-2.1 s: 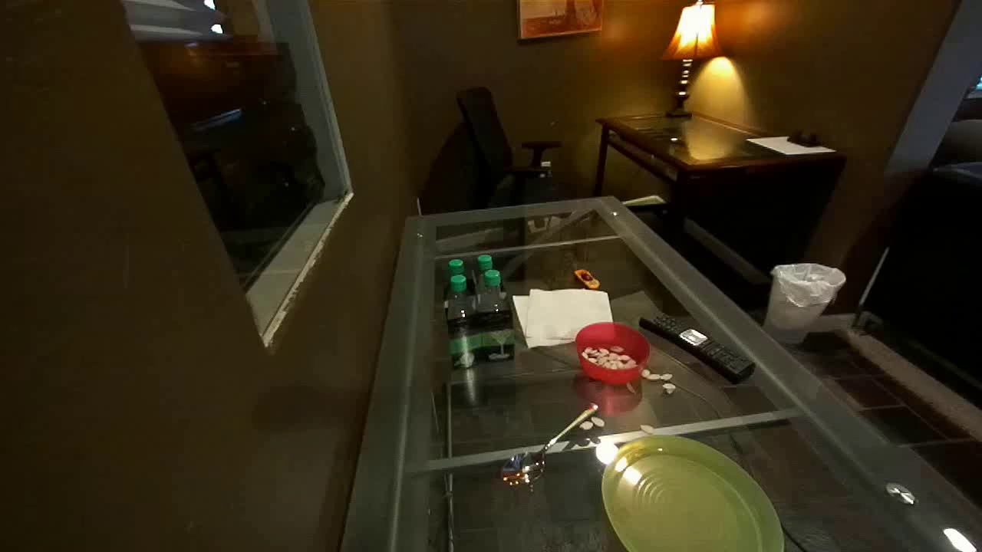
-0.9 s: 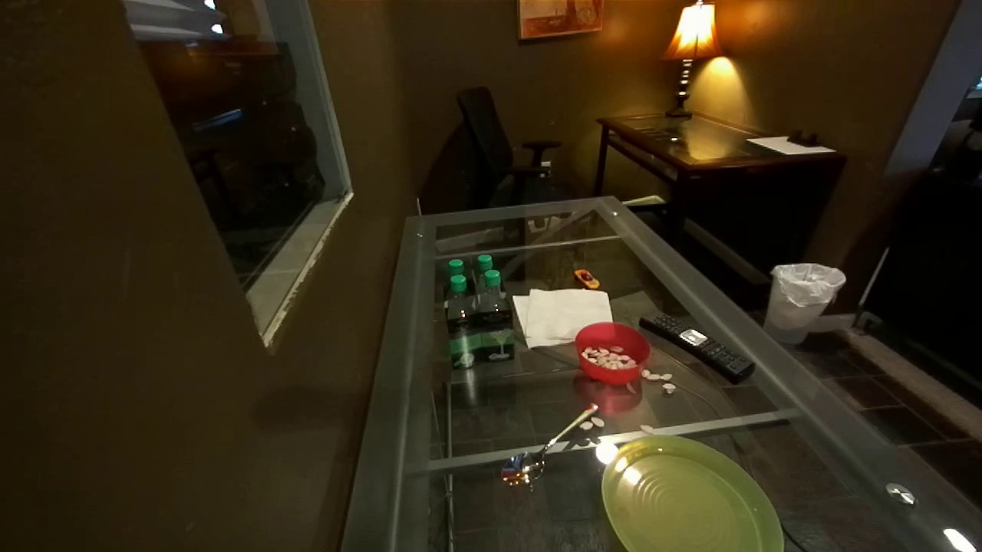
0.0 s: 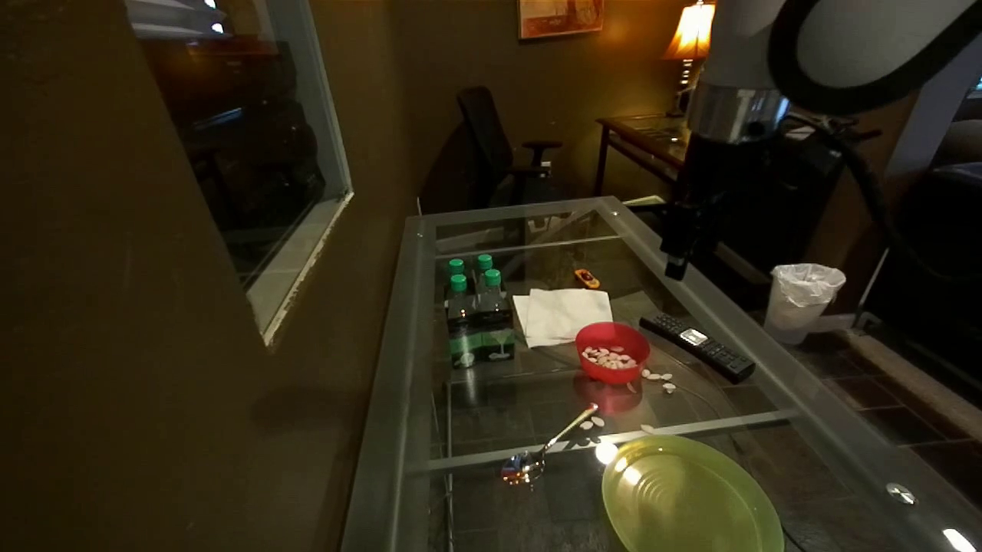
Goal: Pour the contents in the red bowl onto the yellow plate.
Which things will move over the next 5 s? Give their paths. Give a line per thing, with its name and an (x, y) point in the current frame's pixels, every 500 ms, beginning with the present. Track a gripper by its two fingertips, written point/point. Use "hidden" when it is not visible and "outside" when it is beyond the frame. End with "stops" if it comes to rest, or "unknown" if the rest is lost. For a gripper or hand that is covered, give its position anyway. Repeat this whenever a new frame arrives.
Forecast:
red bowl: (612, 353) (612, 353) (612, 353) (612, 353) (612, 353) (613, 353) (611, 352) (606, 357) (624, 403) (658, 434) (704, 454)
white pumpkin seeds: (609, 359) (609, 359) (609, 359) (609, 359) (609, 359) (609, 359) (608, 358) (603, 365) (619, 409) hidden hidden
gripper: (706, 248)/(675, 275) (645, 304)/(606, 328) (629, 315)/(588, 338) (632, 322)/(592, 347) (631, 335)/(597, 368) (606, 349)/(581, 375) (591, 367)/(583, 376) (579, 367)/(578, 368) (583, 405)/(582, 406) (629, 471)/(627, 473) (686, 471)/(686, 472)

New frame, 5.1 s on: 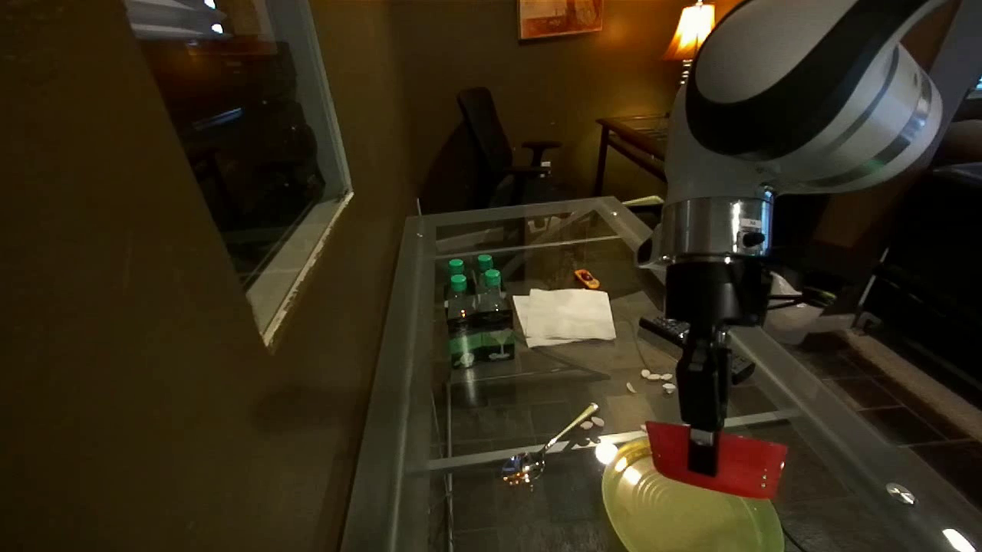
red bowl: (717, 460) (739, 467) (747, 463) (738, 451) (723, 450) (704, 445) (680, 435) (679, 426) (680, 409) (667, 371) (619, 349)
gripper: (704, 470)/(704, 471) (748, 475)/(748, 475) (764, 461)/(764, 460) (745, 431)/(745, 429) (734, 421)/(734, 419) (708, 420)/(708, 417) (683, 402)/(683, 399) (661, 415)/(660, 413) (682, 405)/(681, 404) (663, 378)/(662, 379) (610, 365)/(610, 366)

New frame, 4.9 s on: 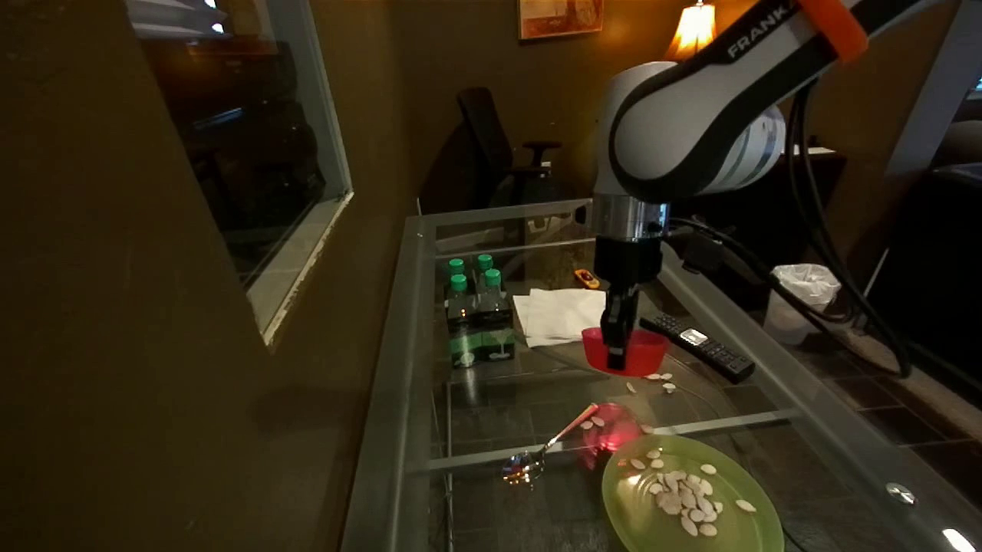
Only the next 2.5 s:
red bowl: (626, 351) (573, 338) (554, 351) (545, 375) (541, 385) (543, 385)
gripper: (619, 366)/(618, 367) (563, 362)/(562, 363) (546, 382)/(546, 384) (539, 413)/(539, 415) (540, 394)/(539, 425) (579, 344)/(560, 403)

